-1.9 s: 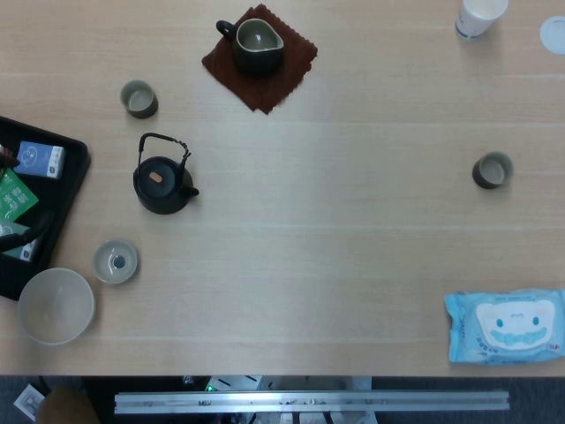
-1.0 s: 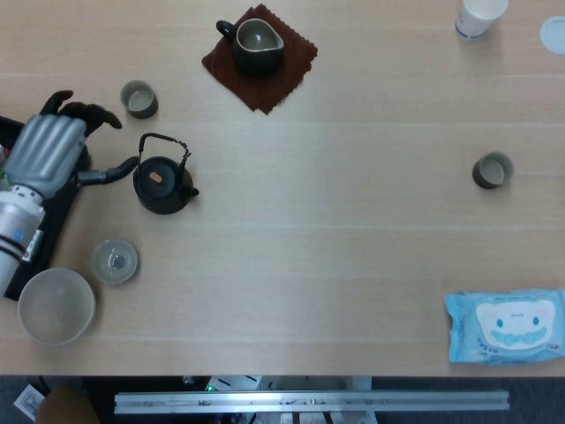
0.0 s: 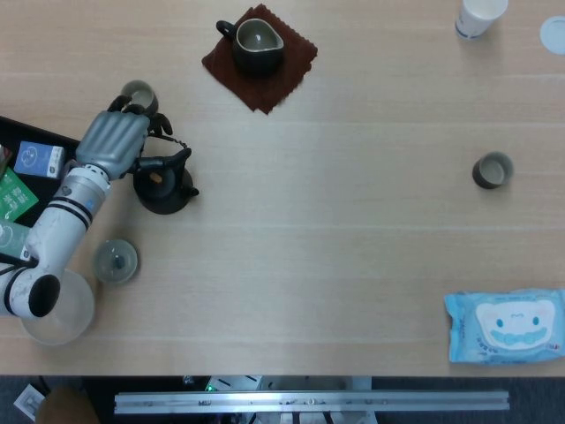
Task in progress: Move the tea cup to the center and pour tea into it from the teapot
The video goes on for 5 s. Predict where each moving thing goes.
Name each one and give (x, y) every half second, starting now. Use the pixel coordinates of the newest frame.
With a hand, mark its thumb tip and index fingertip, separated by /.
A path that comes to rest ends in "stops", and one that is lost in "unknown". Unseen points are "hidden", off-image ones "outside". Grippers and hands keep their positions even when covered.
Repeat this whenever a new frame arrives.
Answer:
left robot hand: (190, 151)/(170, 133) (197, 155)/(175, 145) (173, 176)/(155, 161) (147, 213)/(154, 161) (144, 229)/(164, 162) (154, 220)/(172, 158) (147, 224)/(160, 172) (147, 234)/(160, 197) (148, 239)/(159, 207) (149, 244)/(159, 213) (151, 252)/(158, 223)

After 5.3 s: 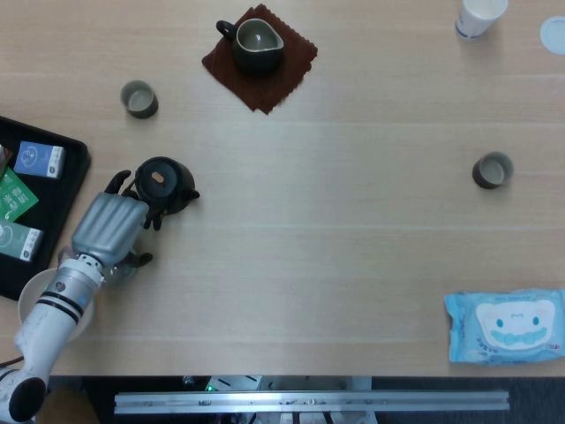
black teapot: (163, 187) (165, 191) (168, 200) (152, 190) (132, 174) (122, 167) (123, 171) (125, 178) stops
small grey tea cup: (493, 170) (493, 170) (493, 170) (493, 170) (493, 170) (493, 170) (493, 170) (493, 170) (491, 169) (475, 165) (409, 160)
left robot hand: (152, 256)/(157, 229) (178, 245)/(159, 231) (180, 217)/(165, 210) (156, 196)/(144, 191) (129, 179)/(117, 174) (121, 176)/(108, 169) (120, 181)/(107, 172) (119, 187)/(105, 177) stops
right robot hand: outside outside outside outside outside outside (547, 196)/(529, 143) (519, 191)/(496, 144) (503, 189)/(480, 147) (483, 184)/(461, 148) (420, 178)/(394, 143)

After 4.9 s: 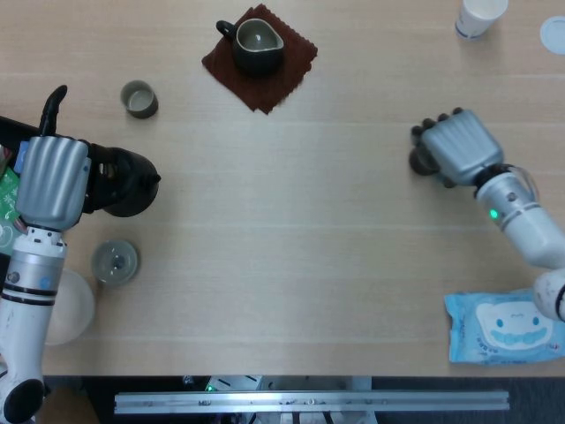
black teapot: (124, 180) (124, 179) (119, 178) (109, 181) (104, 183) (104, 184) (107, 182) (116, 181) (128, 178) (148, 178) (166, 179)
small grey tea cup: (428, 158) (332, 165) (281, 178) (256, 197) hidden hidden hidden (252, 198) stops
left robot hand: (117, 189)/(102, 179) (117, 189)/(102, 179) (111, 188)/(97, 178) (101, 192)/(86, 181) (94, 194)/(79, 183) (94, 195)/(79, 184) (97, 194)/(83, 182) (107, 190)/(93, 179) (120, 187)/(107, 176) (142, 186)/(132, 175) (162, 187)/(155, 177)
right robot hand: (439, 178)/(414, 141) (345, 181)/(316, 148) (294, 194)/(260, 161) (264, 212)/(232, 184) (260, 214)/(229, 193) (260, 216)/(222, 195) (266, 203)/(218, 167) (305, 166)/(254, 116) (418, 132)/(379, 67) outside outside

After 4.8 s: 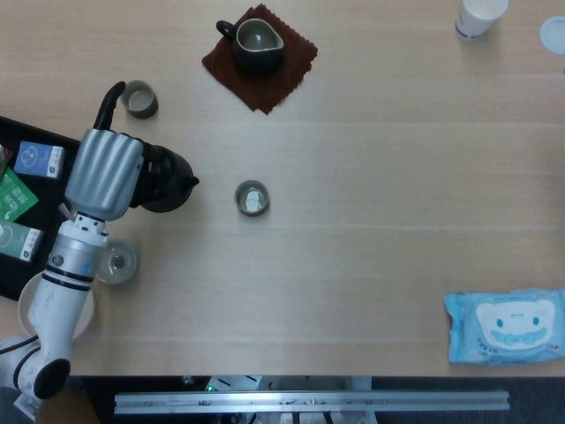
black teapot: (162, 178) (172, 179) (186, 182) (198, 179) (198, 173) (203, 176) (204, 175) (201, 174) (200, 174) stops
left robot hand: (156, 186)/(148, 176) (170, 189)/(164, 178) (187, 193)/(184, 182) (204, 192)/(201, 181) (206, 185)/(205, 175) (211, 191)/(211, 180) (213, 192)/(216, 181) stops

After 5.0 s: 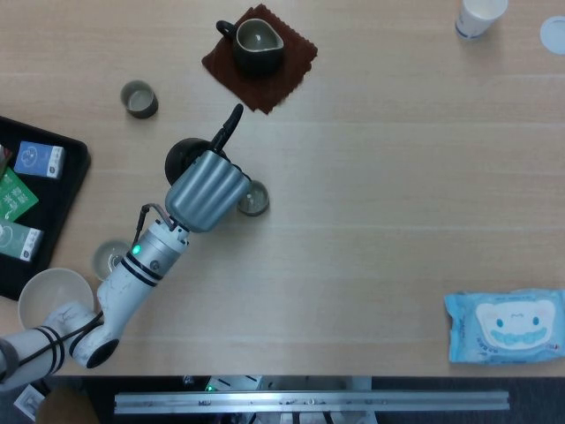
black teapot: (199, 170) (198, 168) (201, 168) (204, 166) (166, 158) (156, 165) (154, 167) (153, 169) (156, 169) stops
left robot hand: (211, 192)/(216, 182) (210, 190)/(215, 180) (211, 187)/(214, 176) (208, 179)/(207, 168) (162, 165)/(155, 155) (150, 170)/(144, 160) (148, 171)/(144, 161) (149, 169)/(149, 159) (152, 169)/(157, 157) (162, 160)/(167, 140) (135, 143)/(126, 114)

